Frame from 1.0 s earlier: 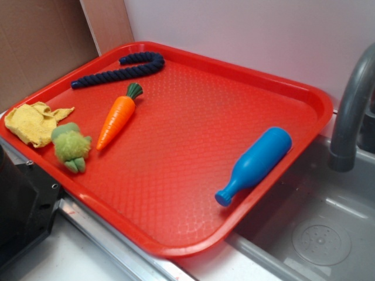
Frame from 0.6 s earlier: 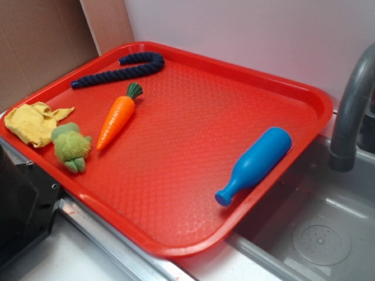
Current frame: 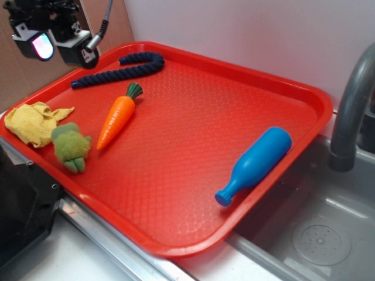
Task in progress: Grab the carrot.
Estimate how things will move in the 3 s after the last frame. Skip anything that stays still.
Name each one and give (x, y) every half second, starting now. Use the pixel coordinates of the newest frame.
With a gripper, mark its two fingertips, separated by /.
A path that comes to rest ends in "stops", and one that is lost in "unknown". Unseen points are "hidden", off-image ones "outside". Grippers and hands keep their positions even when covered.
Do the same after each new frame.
orange toy carrot: (120, 115) (120, 115) (120, 115) (122, 116) (105, 84) (83, 42) (69, 18)
robot's right gripper: (51, 59)/(87, 64) (53, 58)/(90, 63) (99, 100)/(135, 103) (116, 122)/(152, 124) (107, 105)/(132, 110) (71, 41)/(91, 51) (98, 9)/(122, 16)

